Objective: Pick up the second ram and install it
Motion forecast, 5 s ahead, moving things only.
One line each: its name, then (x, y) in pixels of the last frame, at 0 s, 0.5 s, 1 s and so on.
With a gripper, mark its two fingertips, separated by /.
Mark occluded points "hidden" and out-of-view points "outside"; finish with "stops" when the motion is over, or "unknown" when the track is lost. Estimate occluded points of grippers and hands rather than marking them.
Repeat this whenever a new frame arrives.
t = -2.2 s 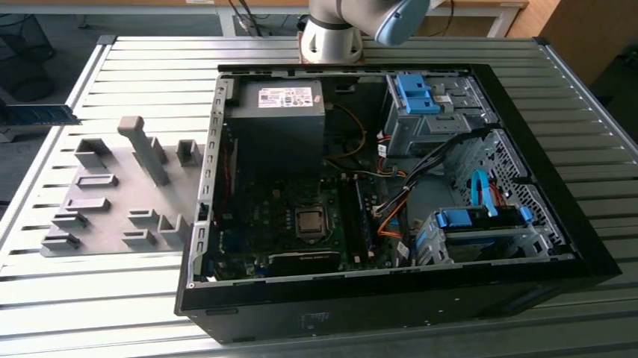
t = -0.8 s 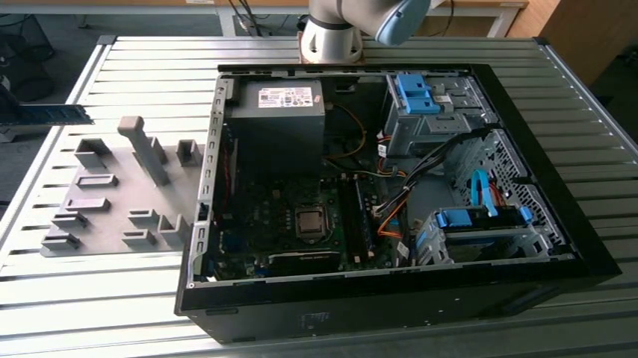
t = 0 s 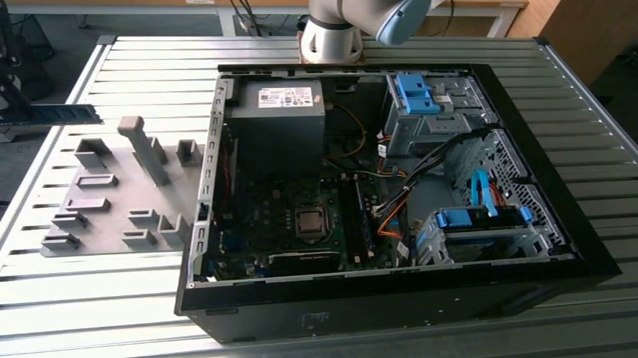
blue RAM stick: (28, 115) (32, 115) (37, 115) (41, 115) (46, 114) (50, 114) (55, 114) (59, 114) (63, 114) (69, 114) (73, 114)
black two-finger gripper: (27, 113)/(29, 109) (31, 113)/(33, 109) (35, 113)/(37, 109) (39, 113)/(41, 109) (44, 113)/(46, 109) (48, 113)/(50, 109) (53, 113)/(55, 109) (57, 113)/(59, 109) (61, 113)/(63, 109) (67, 113)/(69, 109) (71, 113)/(73, 109)

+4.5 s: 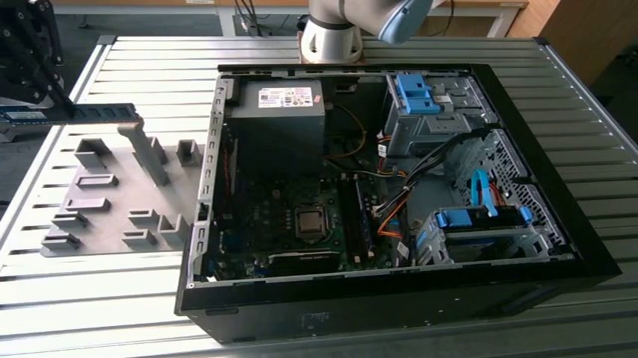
blue RAM stick: (69, 114) (73, 114) (78, 114) (83, 113) (88, 113) (94, 113) (99, 113) (106, 113) (115, 113) (127, 112) (142, 112)
black two-finger gripper: (67, 113)/(69, 109) (71, 113)/(73, 109) (76, 113)/(78, 109) (81, 112)/(83, 108) (86, 112)/(88, 108) (92, 112)/(94, 108) (97, 112)/(99, 108) (104, 112)/(106, 108) (114, 112)/(115, 108) (125, 111)/(127, 107) (140, 111)/(142, 107)

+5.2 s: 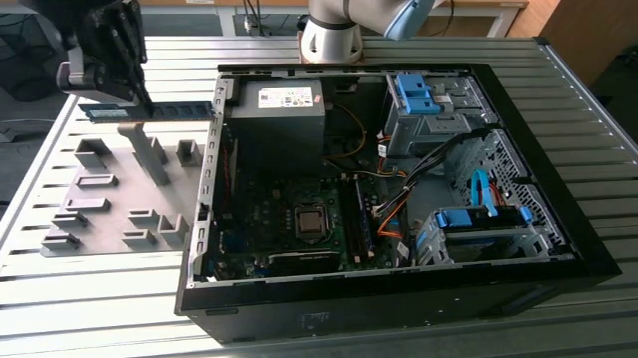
blue RAM stick: (150, 111) (171, 111) (192, 110) (212, 110) (232, 109) (252, 108) (271, 108) (292, 107) (312, 107) (329, 107) (348, 106)
black two-finger gripper: (147, 110)/(149, 106) (168, 110)/(170, 106) (189, 109)/(191, 105) (209, 109)/(211, 105) (229, 109)/(230, 105) (248, 108)/(249, 104) (268, 108)/(269, 104) (289, 107)/(290, 103) (309, 106)/(309, 102) (327, 106)/(327, 102) (347, 106)/(347, 102)

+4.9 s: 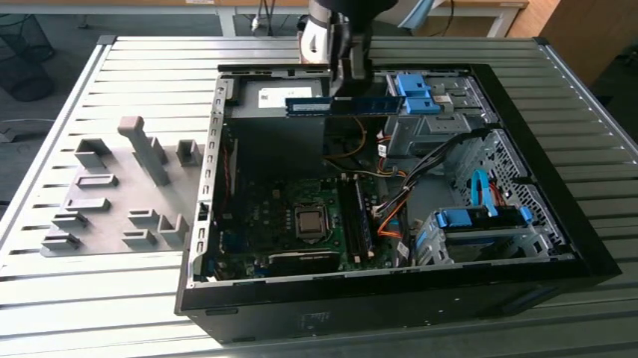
blue RAM stick: (345, 106) (360, 106) (363, 106) (358, 107) (349, 107) stops
black two-finger gripper: (343, 106)/(343, 102) (358, 105)/(358, 101) (362, 105)/(362, 101) (357, 106)/(357, 102) (347, 107)/(347, 103) stops

